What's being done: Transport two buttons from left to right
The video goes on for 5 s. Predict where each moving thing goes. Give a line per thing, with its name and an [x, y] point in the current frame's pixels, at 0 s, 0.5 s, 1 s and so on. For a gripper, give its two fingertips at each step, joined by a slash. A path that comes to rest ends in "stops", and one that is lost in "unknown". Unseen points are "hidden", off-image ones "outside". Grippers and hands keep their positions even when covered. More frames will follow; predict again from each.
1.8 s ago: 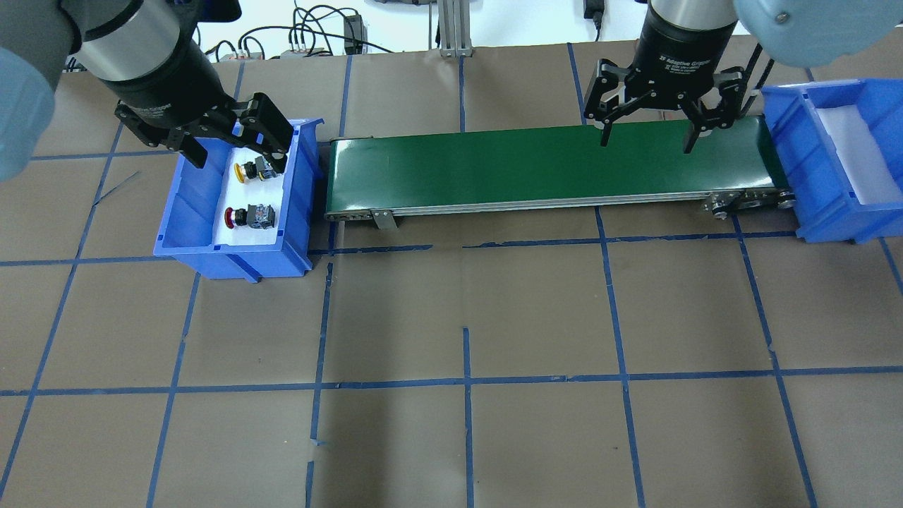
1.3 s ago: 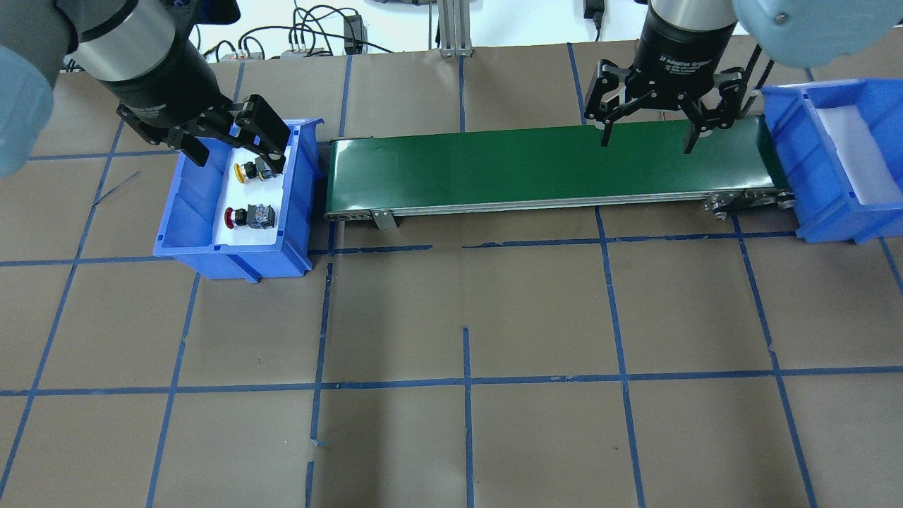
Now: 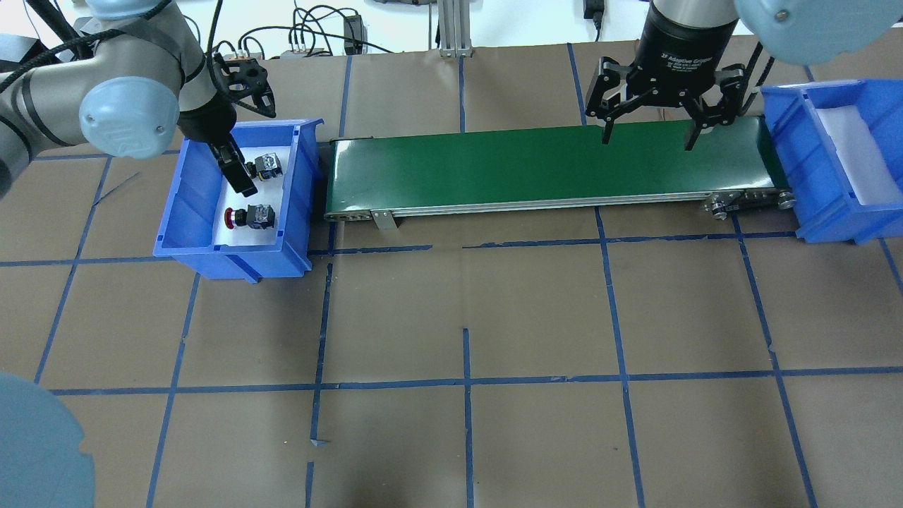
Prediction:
red push button: [250, 217] [250, 217] [250, 217] [250, 217] [241, 194] [231, 169] [261, 159] [314, 158] [359, 159] [375, 164] [378, 168]
robot's left gripper: [233, 152]/[252, 190] [249, 171]/[252, 209] [258, 190]/[259, 226] [264, 200]/[265, 234] [265, 205]/[266, 226] [252, 168]/[255, 184] [254, 133]/[270, 145] [316, 144]/[339, 144] [361, 150]/[382, 146] [367, 154]/[388, 151] [367, 158]/[392, 153]

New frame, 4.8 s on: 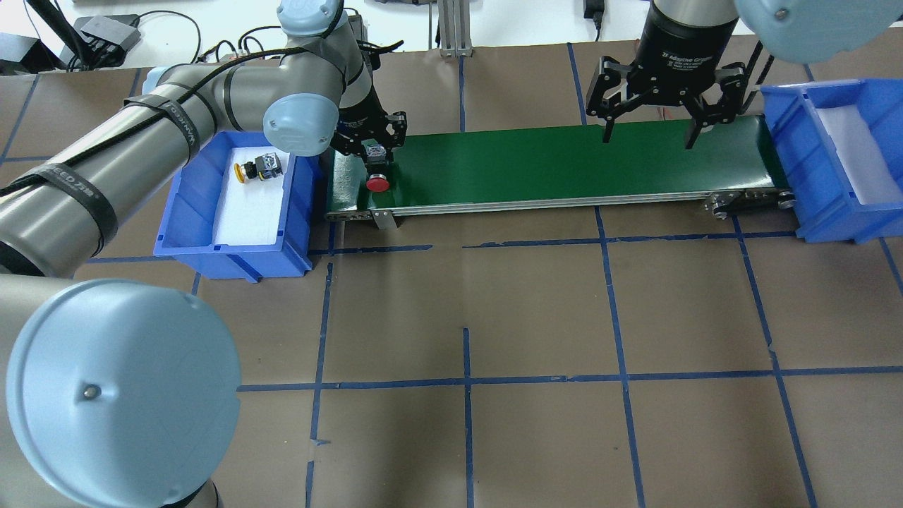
red push button: [377, 168] [382, 169] [390, 169] [397, 169] [407, 168] [415, 168] [422, 167] [430, 167] [438, 167] [446, 167] [452, 165]
yellow push button: [258, 168] [258, 168] [258, 168] [258, 168] [258, 168] [258, 168] [258, 168] [258, 168] [258, 149] [260, 126] [309, 138]
robot's left gripper: [369, 159]/[390, 155] [355, 150]/[398, 143] [312, 126]/[364, 120] [261, 106]/[310, 116] [233, 108]/[267, 136] [245, 125]/[263, 160] [249, 149]/[260, 182] [252, 155]/[261, 182] [245, 142]/[253, 156] [250, 125]/[267, 135] [315, 143]/[336, 144]

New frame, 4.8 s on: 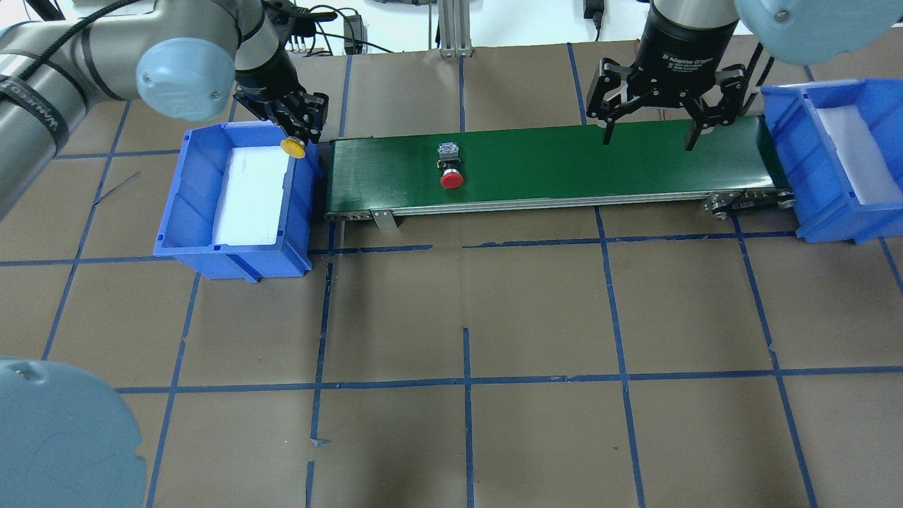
red push button: [450, 165] [456, 165] [465, 165] [472, 164] [479, 164] [487, 164] [496, 163] [504, 162] [513, 162] [520, 162] [527, 161]
yellow push button: [293, 133] [328, 147] [353, 165] [363, 169] [372, 169] [380, 169] [388, 169] [397, 168] [404, 168] [412, 167] [419, 167]
robot's left gripper: [292, 133]/[313, 137] [339, 157]/[360, 156] [344, 166]/[370, 165] [313, 142]/[368, 139] [268, 154]/[337, 151] [261, 142]/[333, 140] [263, 140]/[335, 136] [253, 147]/[326, 144] [247, 158]/[321, 155] [247, 164]/[321, 162] [247, 166]/[321, 163]

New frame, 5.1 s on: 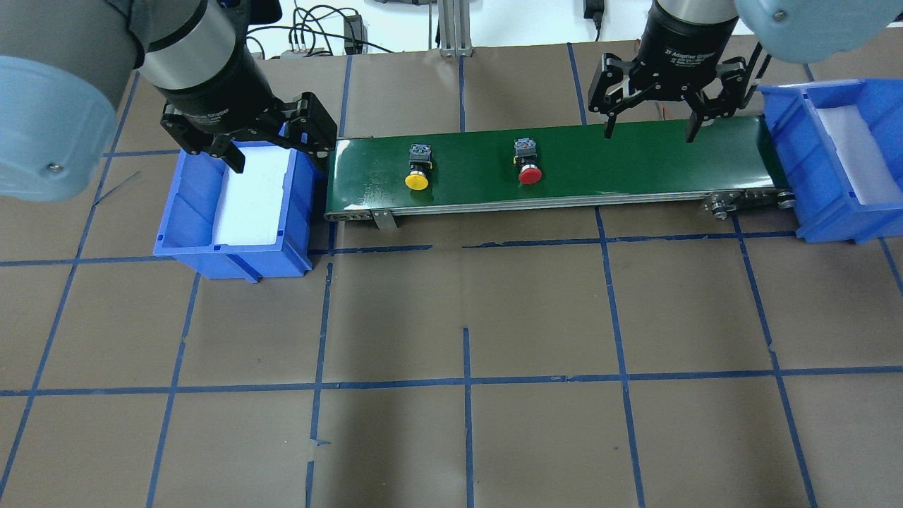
red push button: [528, 161] [535, 161] [543, 161] [551, 160] [558, 159] [564, 159] [571, 159] [579, 158] [584, 158] [592, 157] [610, 133]
yellow push button: [419, 167] [427, 167] [435, 166] [442, 165] [449, 165] [455, 165] [462, 164] [469, 164] [475, 164] [484, 164] [489, 164]
robot's right gripper: [612, 133]/[685, 137] [612, 131]/[684, 135] [604, 123]/[673, 126] [593, 131]/[655, 133] [578, 138]/[633, 141] [572, 140]/[624, 143] [568, 145]/[620, 148] [566, 144]/[617, 146] [566, 148]/[614, 149] [579, 151]/[603, 151] [605, 122]/[628, 122]

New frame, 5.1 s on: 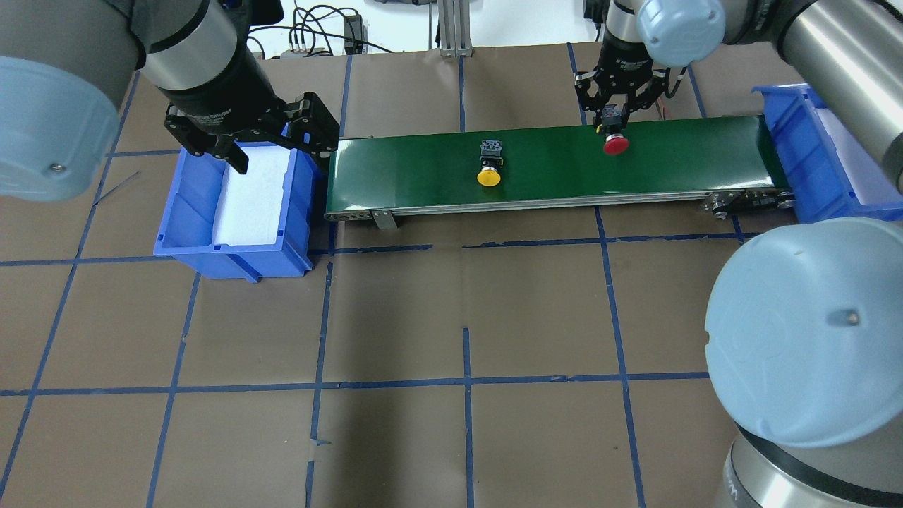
red push button: [612, 130] [740, 109] [860, 125] [882, 147] [879, 164] [857, 189] hidden hidden [855, 190] [855, 190] hidden
yellow push button: [490, 164] [498, 162] [505, 162] [510, 162] [518, 161] [524, 161] [533, 160] [542, 159] [548, 159] [556, 159] [563, 158]
robot's right gripper: [616, 116]/[639, 116] [728, 92]/[754, 90] [843, 118]/[868, 116] [869, 141]/[893, 139] [867, 152]/[890, 151] [878, 131]/outside [829, 84]/[885, 77] [682, 101]/[736, 94] [597, 124]/[651, 121] [565, 137]/[617, 137] [559, 139]/[609, 139]

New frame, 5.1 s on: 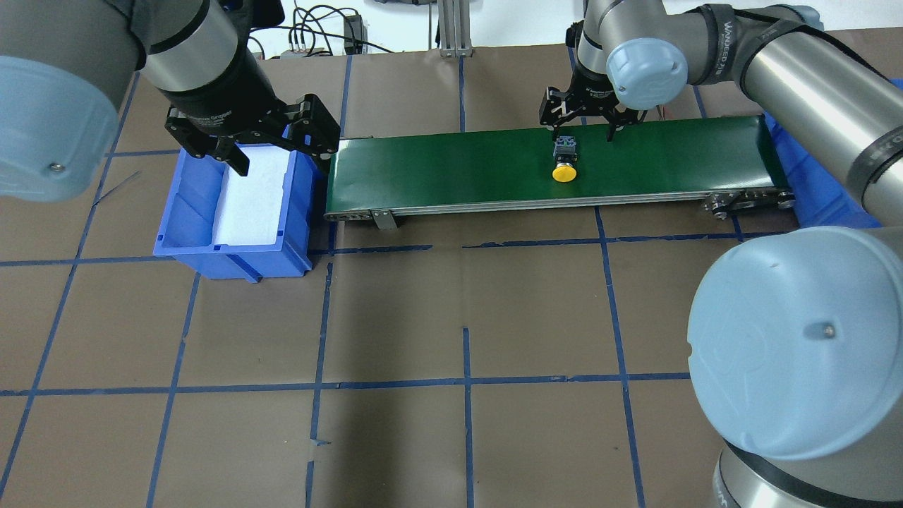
yellow push button: [564, 158] [573, 158] [581, 154] [640, 111] [751, 92] [861, 94] [843, 122] [829, 143] stops
robot's right gripper: [558, 138]/[608, 139] [558, 145]/[605, 146] [570, 143]/[592, 142] [608, 99]/[631, 95] [751, 74]/[775, 67] [858, 79]/[882, 71] [841, 112]/[861, 105] [837, 119]/[869, 108] [847, 94]/[898, 78] [743, 85]/[797, 65] [593, 131]/[658, 115]

